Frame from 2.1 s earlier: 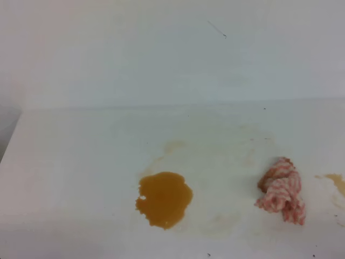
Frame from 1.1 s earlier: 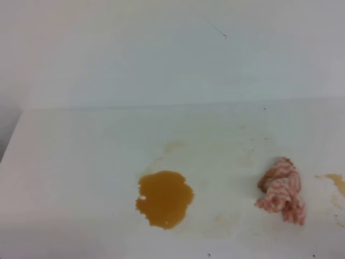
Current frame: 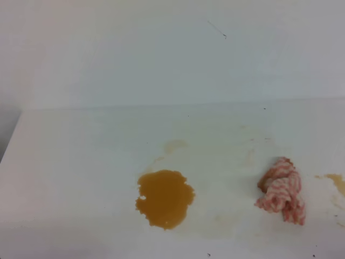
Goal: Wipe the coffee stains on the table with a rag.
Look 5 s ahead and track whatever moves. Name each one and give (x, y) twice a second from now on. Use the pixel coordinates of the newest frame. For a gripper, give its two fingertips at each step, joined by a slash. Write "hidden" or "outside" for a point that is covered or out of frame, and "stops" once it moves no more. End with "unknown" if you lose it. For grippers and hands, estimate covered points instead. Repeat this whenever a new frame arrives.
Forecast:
black robot gripper: outside outside outside outside outside outside outside outside (329, 190)/(338, 178) (310, 179)/(318, 164) (278, 175)/(288, 159)

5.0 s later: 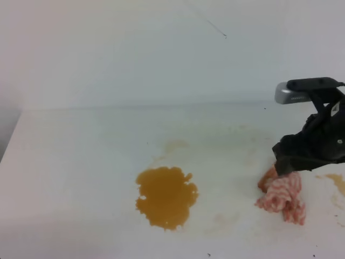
pink striped rag: (282, 191) (282, 191) (261, 190) (147, 166) (130, 208) (150, 200) (169, 193) (185, 186) (162, 183) (139, 181) (149, 176)
black robot gripper: (279, 174)/(289, 158) (265, 199)/(278, 178) (250, 189)/(254, 182) (144, 159)/(144, 153) (128, 207)/(129, 200) (153, 201)/(155, 195) (179, 195)/(180, 189) (202, 184)/(202, 179) (167, 187)/(166, 182) (132, 190)/(131, 185) (140, 182)/(139, 177)

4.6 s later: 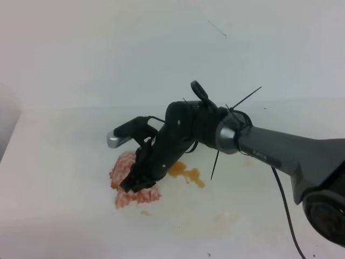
pink striped rag: (134, 181) (153, 175) (172, 168) (173, 175) (149, 200) (206, 180) (245, 147) (249, 156) (246, 178) stops
black robot gripper: (125, 190)/(123, 185) (144, 181)/(143, 175) (164, 171)/(162, 165) (169, 175)/(166, 169) (151, 200)/(149, 194) (220, 176)/(219, 170) (241, 139)/(239, 134) (241, 144)/(243, 136) (239, 162)/(245, 151) (244, 130)/(251, 118) (263, 134)/(269, 121)

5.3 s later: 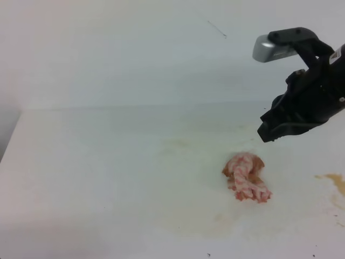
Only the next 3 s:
black robot gripper: (263, 141)/(270, 127) (342, 56)/(344, 46) outside outside outside outside outside

